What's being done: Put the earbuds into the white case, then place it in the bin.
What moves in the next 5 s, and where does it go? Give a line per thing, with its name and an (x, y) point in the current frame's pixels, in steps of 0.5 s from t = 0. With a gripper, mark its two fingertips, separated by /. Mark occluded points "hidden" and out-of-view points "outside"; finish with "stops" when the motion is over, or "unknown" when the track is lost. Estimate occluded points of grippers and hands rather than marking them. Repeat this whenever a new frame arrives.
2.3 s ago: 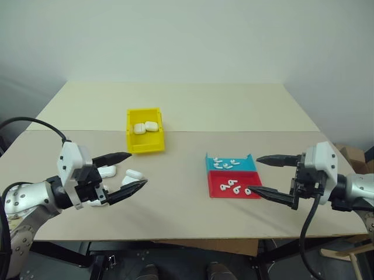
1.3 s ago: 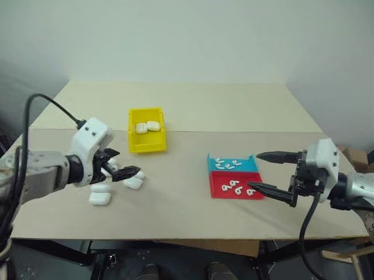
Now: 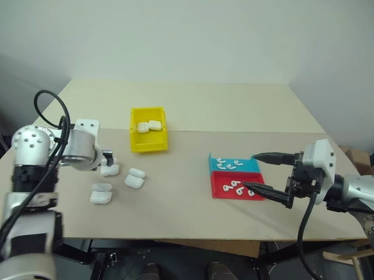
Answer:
white earbud case: (101, 194) (105, 192) hidden hidden hidden hidden (117, 115) (148, 121) (168, 140) (180, 153) (178, 152)
left gripper: (109, 165)/(81, 160) (98, 190)/(74, 188) (116, 196)/(90, 194) (122, 194)/(98, 193) (119, 189)/(100, 189) (126, 154)/(107, 156) (133, 120)/(113, 123) (161, 134)/(144, 124) (178, 158)/(163, 140) (189, 173)/(174, 151) (189, 171)/(173, 149)
right gripper: (242, 183)/(251, 156) (243, 188)/(253, 161) (244, 188)/(254, 160) (245, 187)/(254, 160) (245, 187)/(254, 160) (242, 185)/(252, 158) (238, 183)/(250, 156) (236, 185)/(246, 163) (239, 189)/(244, 172) (241, 192)/(244, 178) (242, 194)/(241, 183)

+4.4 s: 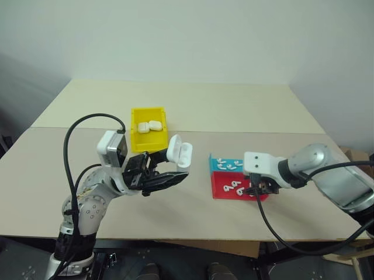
white earbud case: (180, 153) (179, 152) (177, 151) (176, 149) (176, 150) (176, 151) (176, 151) (183, 148) (189, 144) stops
white earbud: (240, 191) (240, 191) (240, 191) (238, 190) (238, 190) (239, 188) (239, 186) (224, 137) (206, 122) (198, 130) (196, 135)
left gripper: (189, 173)/(174, 151) (189, 172)/(173, 150) (189, 170)/(172, 148) (188, 169)/(171, 147) (188, 170)/(171, 147) (188, 170)/(171, 149) (188, 171)/(172, 150) (193, 168)/(178, 146) (198, 164)/(184, 142) stops
right gripper: (241, 192)/(244, 177) (242, 193)/(241, 182) (242, 194)/(239, 185) (241, 192)/(238, 184) (241, 191)/(239, 187) (240, 191)/(238, 185) (239, 190)/(237, 183) (221, 141)/(225, 135) (201, 127)/(209, 120) (192, 135)/(201, 127) (186, 158)/(198, 132)

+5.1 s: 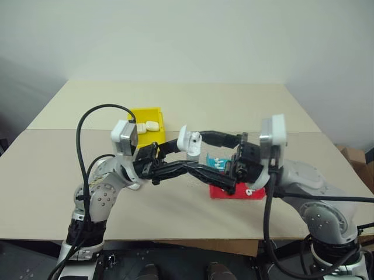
white earbud case: (190, 143) (191, 134) (188, 132) (188, 133) (188, 133) (188, 134) (187, 135) (186, 136) (186, 136) (188, 136) (191, 136)
white earbud: (196, 137) (194, 127) (192, 126) (191, 127) (191, 127) (191, 128) (190, 129) (189, 130) (190, 130) (191, 130) (195, 130)
white earbud: hidden (235, 162) (235, 162) (234, 162) (233, 162) (233, 162) (235, 164) (236, 165) (236, 165) (232, 159) (220, 144)
left gripper: (199, 162)/(185, 142) (200, 150)/(186, 132) (198, 149)/(183, 131) (198, 151)/(183, 131) (199, 152)/(183, 131) (198, 153)/(183, 132) (197, 154)/(182, 133) (197, 155)/(181, 135) (197, 155)/(181, 134) (198, 155)/(183, 134) (201, 155)/(186, 135)
right gripper: (183, 165)/(197, 134) (223, 137)/(236, 114) (234, 165)/(241, 153) (234, 165)/(238, 154) (233, 164)/(235, 156) (233, 165)/(235, 157) (234, 167)/(236, 159) (235, 169)/(237, 161) (235, 168)/(237, 162) (230, 162)/(232, 157) (219, 147)/(222, 142)

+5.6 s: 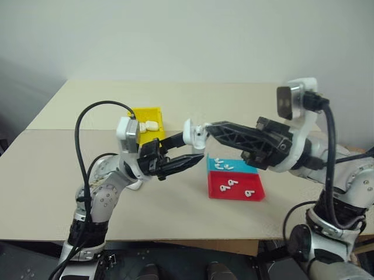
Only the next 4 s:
white earbud case: (195, 136) (196, 136) (197, 138) (196, 135) (199, 141) (207, 147) (205, 144) hidden hidden
white earbud: (207, 127) (204, 133) (204, 137) (201, 138) (204, 144) hidden hidden hidden hidden
left gripper: (205, 155)/(190, 135) (206, 155)/(192, 135) (207, 156)/(193, 136) (206, 153)/(192, 134) (208, 158)/(195, 139) (216, 160)/(201, 143) (212, 155)/(198, 139) (168, 127)/(154, 123) (161, 130)/(143, 128)
right gripper: (205, 128)/(210, 124) (202, 135)/(207, 130) (202, 139)/(206, 134) (207, 152)/(210, 143) (215, 132)/(216, 128) (192, 138)/(194, 135) (202, 136)/(204, 134) (218, 113)/(220, 111) (222, 115)/(224, 114)

